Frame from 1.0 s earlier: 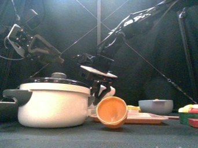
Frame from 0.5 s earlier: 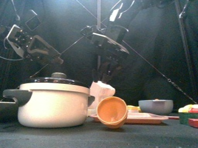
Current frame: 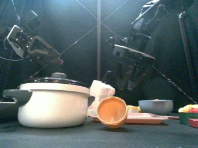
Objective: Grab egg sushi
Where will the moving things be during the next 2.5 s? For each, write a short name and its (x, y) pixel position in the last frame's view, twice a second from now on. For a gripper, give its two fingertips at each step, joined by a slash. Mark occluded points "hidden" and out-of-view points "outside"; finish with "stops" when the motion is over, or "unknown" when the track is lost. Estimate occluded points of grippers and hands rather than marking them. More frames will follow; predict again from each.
right gripper: (120, 89)/(130, 89) (125, 99)/(135, 97) (127, 106)/(136, 104) (128, 109)/(136, 108) (128, 109)/(136, 108) (129, 109)/(134, 107)

